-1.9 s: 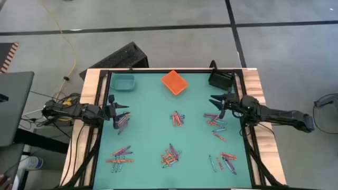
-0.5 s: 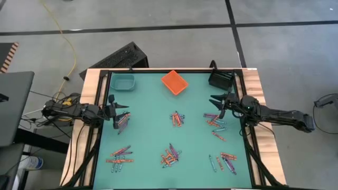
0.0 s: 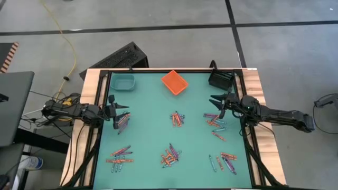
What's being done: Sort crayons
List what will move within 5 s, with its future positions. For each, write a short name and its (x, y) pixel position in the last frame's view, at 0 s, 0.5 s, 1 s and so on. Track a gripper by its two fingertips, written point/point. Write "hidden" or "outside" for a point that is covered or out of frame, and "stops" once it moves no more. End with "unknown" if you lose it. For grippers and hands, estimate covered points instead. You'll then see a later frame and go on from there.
robot's right gripper: (209, 100)/(211, 96) (209, 100)/(211, 96) (209, 100)/(211, 96) (209, 100)/(211, 96) (209, 100)/(211, 96) (209, 100)/(211, 96) (209, 100)/(211, 96) (209, 100)/(211, 96) (209, 99)/(211, 96) (212, 97)/(212, 94) (216, 96)/(216, 92)

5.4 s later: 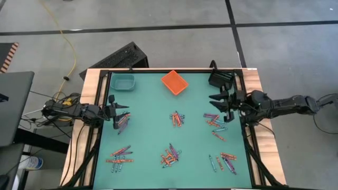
robot's right gripper: (207, 103)/(207, 98) (190, 115)/(189, 110) (184, 121)/(183, 116) (184, 121)/(184, 115) (185, 121)/(184, 115) (192, 120)/(192, 115) (188, 126)/(189, 122) (197, 128)/(198, 124) (215, 141)/(216, 137) (222, 140)/(224, 136) (220, 141)/(222, 137)

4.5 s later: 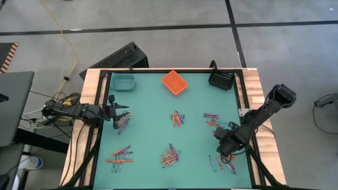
orange crayon: (219, 136) (219, 136) (218, 138) (212, 138) (196, 125) (182, 100) (174, 84) (170, 83) (174, 84) (176, 84) (176, 84)
robot's right gripper: (222, 140)/(224, 136) (220, 141)/(222, 137) (221, 140)/(221, 140) (217, 141)/(217, 141) (193, 125)/(193, 125) (182, 96)/(182, 96) (173, 84)/(173, 84) (169, 85)/(169, 85) (174, 83)/(174, 83) (176, 84)/(179, 81) (175, 84)/(179, 79)

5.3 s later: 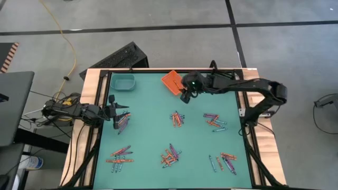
orange crayon: (214, 120) hidden hidden hidden hidden hidden hidden hidden (173, 80) (171, 80) (169, 79)
robot's right gripper: (181, 91)/(184, 86) (199, 109)/(202, 103) (205, 120)/(207, 113) (211, 128)/(210, 121) (216, 126)/(214, 120) (212, 126)/(211, 122) (211, 125)/(211, 125) (203, 121)/(203, 121) (172, 95)/(172, 95) (168, 78)/(168, 78) (167, 79)/(167, 79)

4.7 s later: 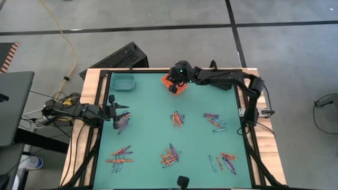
robot's left gripper: (129, 108)/(130, 113) (129, 108)/(130, 113) (129, 107)/(130, 112) (130, 110)/(130, 115) (131, 112)/(130, 117) (131, 112)/(131, 117) (138, 119)/(138, 123) (133, 137)/(133, 142) (129, 145)/(129, 149) (127, 144)/(128, 149) (129, 147)/(129, 147)
robot's right gripper: (167, 78)/(167, 78) (167, 80)/(167, 79) (168, 80)/(169, 80) (169, 82)/(169, 81) (169, 82)/(171, 79) (169, 83)/(170, 77) (179, 101)/(179, 94) (191, 119)/(190, 112) (192, 123)/(191, 116) stops

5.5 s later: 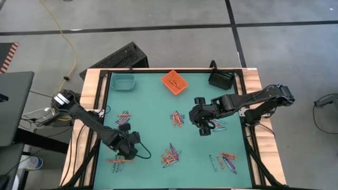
purple crayon: hidden hidden (157, 120) (163, 120) (164, 120) (165, 120) hidden hidden hidden hidden hidden
robot's left gripper: (135, 142)/(135, 142) (148, 126)/(148, 126) (162, 120)/(162, 120) (163, 121)/(163, 121) (166, 121)/(166, 121) (166, 120)/(166, 120) (166, 120)/(166, 120) (166, 115)/(166, 118) (158, 120)/(158, 127) (154, 129)/(154, 136) (155, 130)/(154, 137)
robot's right gripper: (193, 123)/(192, 116) (185, 122)/(184, 114) (173, 124)/(171, 116) (168, 126)/(167, 117) (160, 121)/(159, 115) (162, 119)/(161, 116) (162, 118)/(162, 116) (164, 112)/(164, 111) (189, 89)/(189, 89) (216, 72)/(216, 71) (224, 79)/(224, 79)

